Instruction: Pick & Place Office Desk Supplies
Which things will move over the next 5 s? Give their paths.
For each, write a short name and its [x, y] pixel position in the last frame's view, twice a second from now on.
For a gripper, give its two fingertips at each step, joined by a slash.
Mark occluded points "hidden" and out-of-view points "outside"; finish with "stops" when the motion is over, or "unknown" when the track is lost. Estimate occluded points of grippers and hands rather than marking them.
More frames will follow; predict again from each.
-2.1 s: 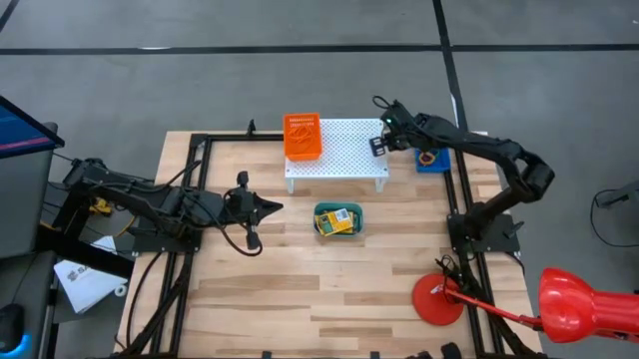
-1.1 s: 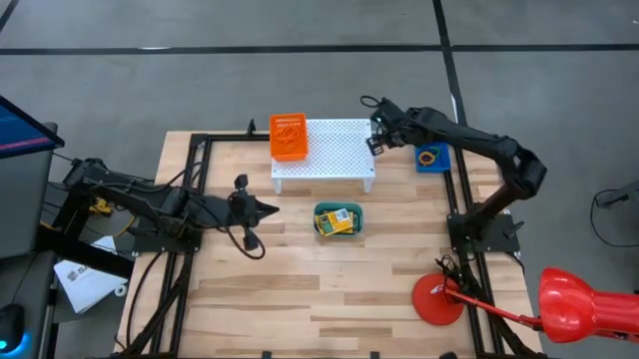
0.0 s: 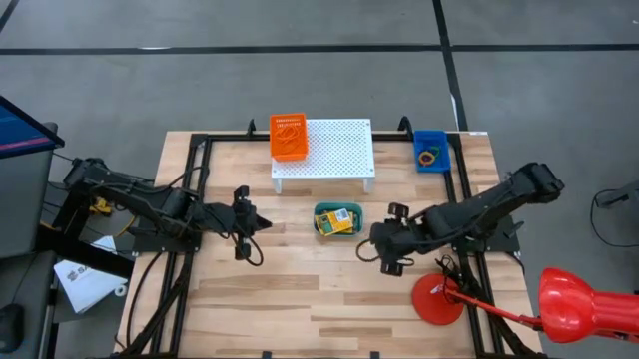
green container with yellow packet: [338, 219] [338, 219] [338, 219] [339, 220] [340, 220] [343, 220] [344, 227] [345, 211] [355, 174] [365, 157] [362, 140]
robot's right gripper: [377, 245]/[379, 235] [364, 246]/[363, 230] [358, 242]/[355, 227] [360, 241]/[356, 227] [360, 239]/[357, 228] [359, 235]/[358, 233] [365, 249]/[365, 249] [358, 241]/[358, 241] [361, 181]/[361, 181] [357, 170]/[357, 170] [349, 151]/[349, 151]

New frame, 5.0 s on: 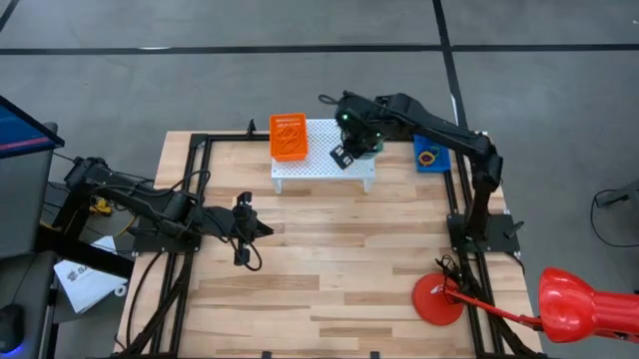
green container with yellow packet: [362, 140] [352, 140] [349, 142] [345, 144] stops
robot's right gripper: [349, 151]/[349, 151] [338, 151]/[338, 151] [330, 156]/[330, 156] [332, 157]/[332, 157] [330, 159]/[332, 157] [336, 144]/[337, 144] [362, 133]/[362, 133] [377, 126]/[377, 126] [371, 133]/[371, 133] [369, 131]/[369, 131] [361, 142]/[361, 142]

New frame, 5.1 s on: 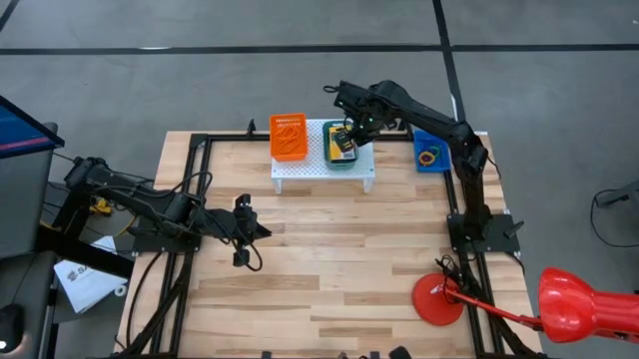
green container with yellow packet: [340, 145] [334, 144] [325, 144] stops
robot's right gripper: [360, 143]/[360, 143] [358, 140]/[358, 140] [350, 146]/[350, 146] [347, 142]/[347, 142] [352, 139]/[352, 139] [376, 125]/[376, 125] [413, 142]/[413, 142] [413, 151]/[416, 150] [423, 143]/[431, 143] [432, 148]/[440, 148] [433, 137]/[440, 137]

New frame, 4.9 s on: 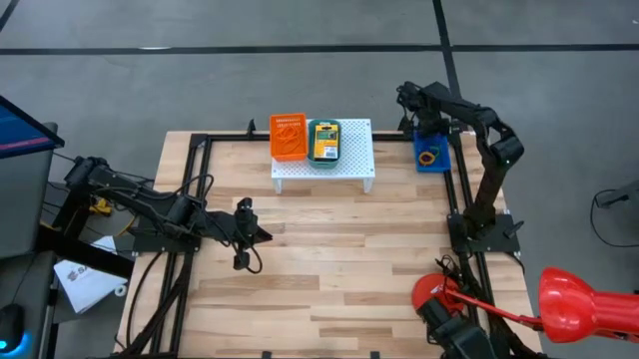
blue basket with colored rings: [432, 152] [432, 152] [432, 152] [432, 152] [437, 145] [418, 160] [392, 179] [376, 208] [362, 238] [351, 272] [341, 275]
robot's right gripper: [433, 137]/[441, 136] [414, 141]/[421, 141] [416, 151]/[423, 150] [417, 158]/[419, 158] [419, 153]/[419, 153] [407, 167]/[407, 167] [398, 202]/[398, 202] [398, 205]/[398, 205] [379, 240]/[379, 240] [372, 282]/[372, 282] [361, 281]/[360, 281]

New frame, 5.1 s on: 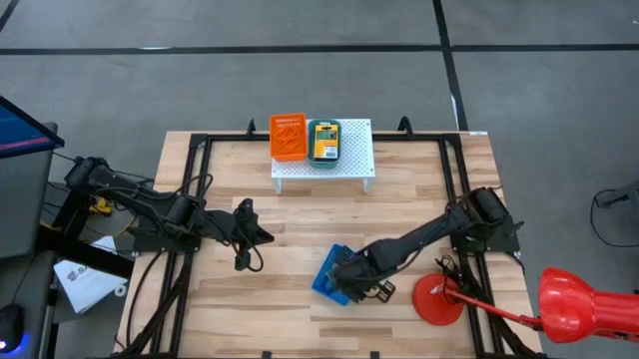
robot's right gripper: [358, 279]/[356, 278] [357, 277]/[352, 268] [348, 269]/[351, 259] [355, 258]/[359, 252] [353, 273]/[359, 272] [352, 294]/[357, 295] [350, 281]/[356, 284] [353, 290]/[360, 292] [348, 284]/[355, 286] [343, 278]/[350, 281] [338, 284]/[345, 286]

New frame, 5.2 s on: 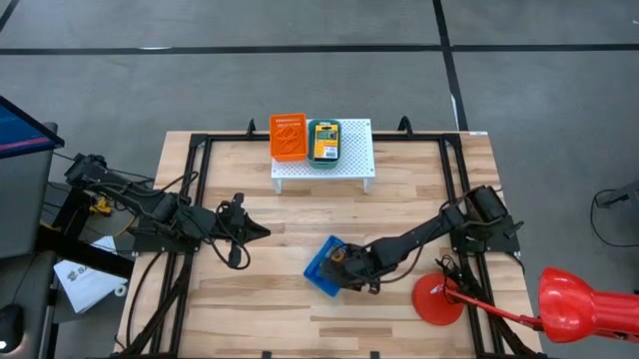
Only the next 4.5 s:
blue basket with colored rings: [332, 265] [351, 248] [367, 213] [373, 165] [368, 136] [365, 139] [361, 141] [358, 142] stops
robot's right gripper: [335, 284]/[341, 286] [361, 270]/[361, 270] [386, 226]/[386, 226] [391, 175]/[391, 175] [384, 147]/[384, 147] [381, 150]/[381, 150] [376, 150]/[377, 150] [373, 148]/[377, 149] [378, 146]/[384, 146] [369, 148]/[374, 148]

